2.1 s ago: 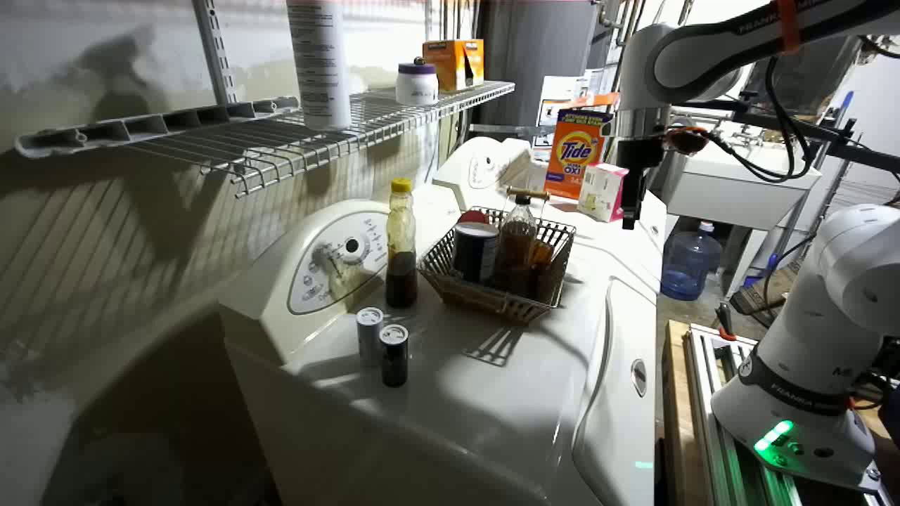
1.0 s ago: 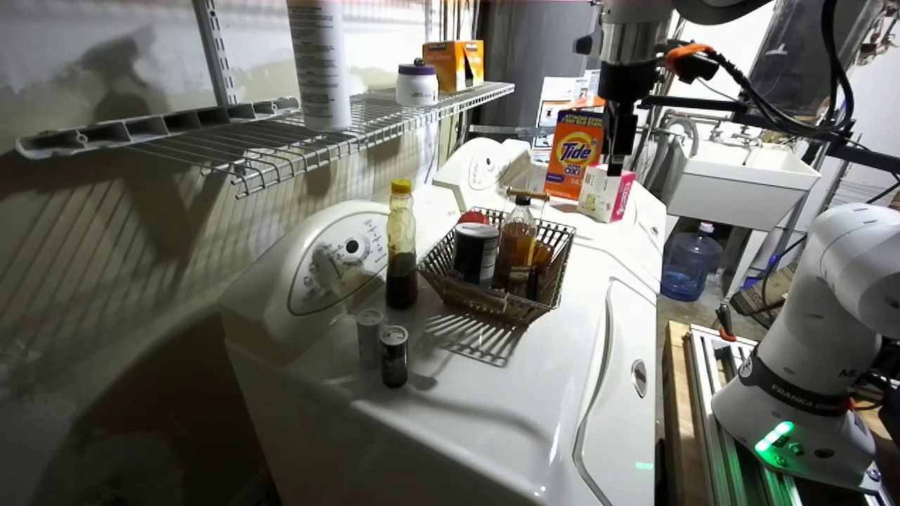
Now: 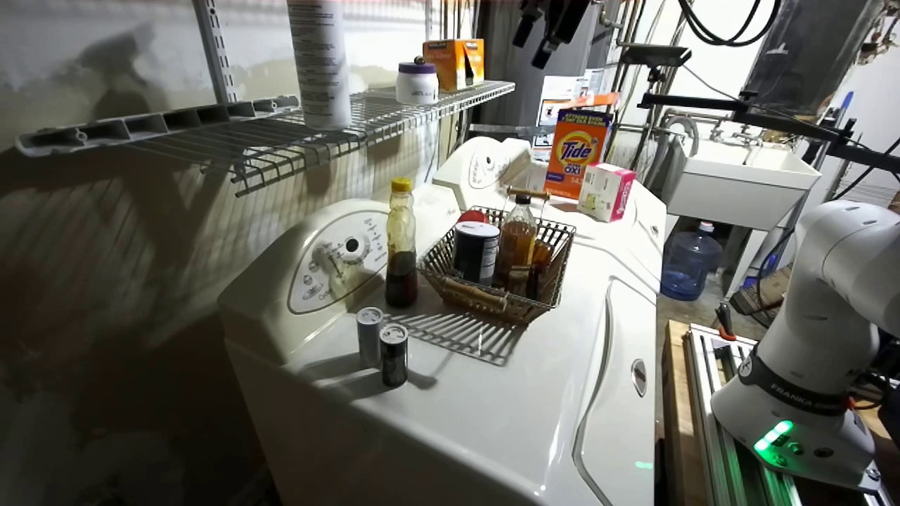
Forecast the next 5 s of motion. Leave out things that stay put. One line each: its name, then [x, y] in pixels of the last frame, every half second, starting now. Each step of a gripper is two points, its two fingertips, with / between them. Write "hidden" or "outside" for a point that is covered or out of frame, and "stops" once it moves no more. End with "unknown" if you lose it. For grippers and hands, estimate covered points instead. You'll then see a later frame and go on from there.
gripper: [518, 46]/[536, 66] [502, 33]/[519, 52] outside/[455, 1] outside outside outside outside outside outside outside outside

